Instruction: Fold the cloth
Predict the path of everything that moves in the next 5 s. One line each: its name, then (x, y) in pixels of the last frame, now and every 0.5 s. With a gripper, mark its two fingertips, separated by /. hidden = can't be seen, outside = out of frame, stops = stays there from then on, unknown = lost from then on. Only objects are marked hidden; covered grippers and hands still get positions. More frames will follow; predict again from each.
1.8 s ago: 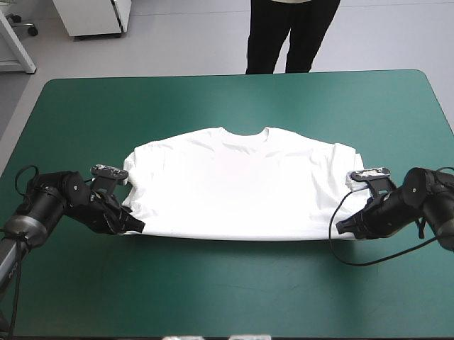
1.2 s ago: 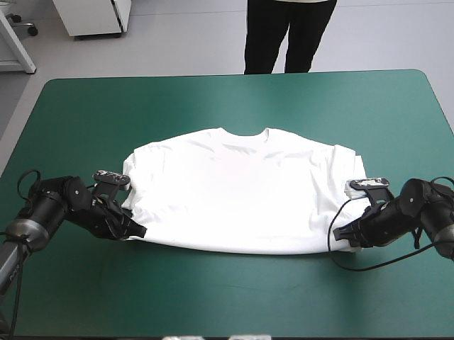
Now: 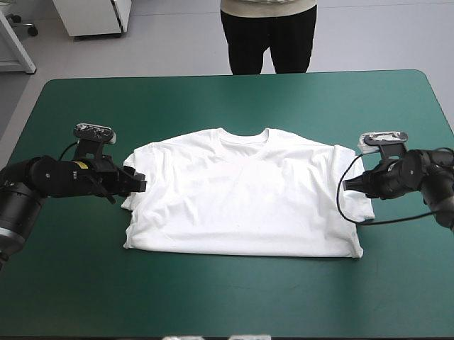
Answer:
left gripper: (145, 188)/(144, 178) (145, 189)/(143, 179) (144, 191)/(141, 180) (143, 191)/(140, 181) (141, 193)/(138, 182) (139, 197)/(135, 188) (136, 179)/(129, 180) (138, 161)/(130, 170) (145, 152)/(136, 164) (157, 153)/(145, 165) (168, 154)/(154, 165)
right gripper: (344, 186)/(353, 186) (343, 180)/(355, 185) (341, 175)/(358, 184) (343, 169)/(353, 174) (334, 168)/(340, 171) (286, 190)/(297, 193) (291, 182)/(301, 180) (297, 185)/(305, 175) (299, 189)/(306, 175) stops

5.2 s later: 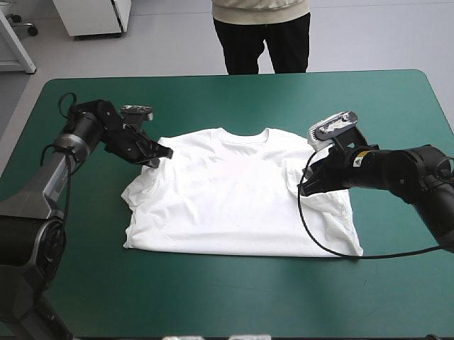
left gripper: (172, 154)/(157, 165) (195, 169)/(179, 177) (199, 163)/(184, 169) (170, 189)/(156, 190) (154, 218)/(141, 220) (157, 226)/(145, 233) (158, 232)/(149, 237) (155, 233)/(151, 235) (155, 233)/(151, 235) (155, 233)/(151, 235) (153, 244)/(149, 246)
right gripper: (299, 190)/(307, 176) (299, 192)/(308, 178) (306, 200)/(314, 184) (328, 230)/(339, 214) (337, 249)/(352, 234) (333, 253)/(348, 239) (332, 258)/(347, 246) (329, 256)/(346, 256) (324, 250)/(340, 257) (323, 247)/(331, 251) (325, 261)/(331, 263)

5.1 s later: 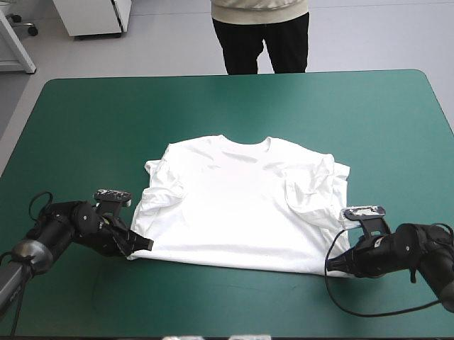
white T-shirt: (245, 207) (243, 198) (243, 189) (243, 180) (243, 176) stops
left gripper: (152, 246)/(148, 249) (135, 224)/(132, 226) (148, 195)/(141, 198) (161, 166)/(150, 171) (170, 137)/(160, 134) (203, 145)/(195, 139) (249, 175)/(240, 177) (251, 174)/(243, 176) (251, 174)/(243, 176) (251, 174)/(243, 176) (250, 171)/(242, 172)
right gripper: (326, 265)/(331, 267) (335, 246)/(340, 248) (329, 209)/(338, 214) (323, 172)/(336, 179) (335, 147)/(350, 150) (360, 148)/(373, 146) (377, 159)/(385, 160) (354, 163)/(367, 174) (339, 170)/(348, 183) (329, 174)/(335, 187) (324, 160)/(328, 169)

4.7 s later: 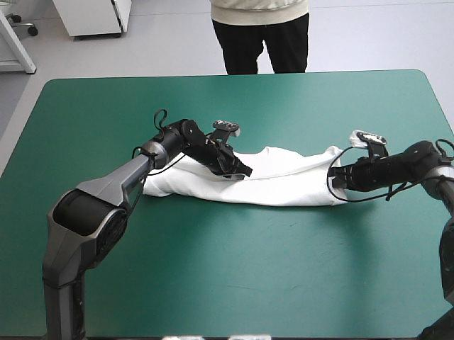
white T-shirt: (243, 176) (240, 173) (217, 170) (203, 173) (190, 175) (189, 175) (189, 174) (189, 174) (200, 172) (245, 169) (339, 174)
left gripper: (251, 174)/(243, 176) (244, 165)/(237, 166) (159, 122)/(154, 121) (141, 126)/(136, 125) (123, 130)/(119, 129) (122, 128)/(118, 127) stops
right gripper: (328, 172)/(334, 183) (317, 150)/(319, 157) (239, 140)/(245, 145) (190, 159)/(197, 163) (145, 174)/(155, 178) (172, 155)/(181, 160) (199, 135)/(208, 143) (227, 152)/(235, 160) (236, 171)/(245, 174) (279, 165)/(285, 170) (363, 163)/(377, 176)

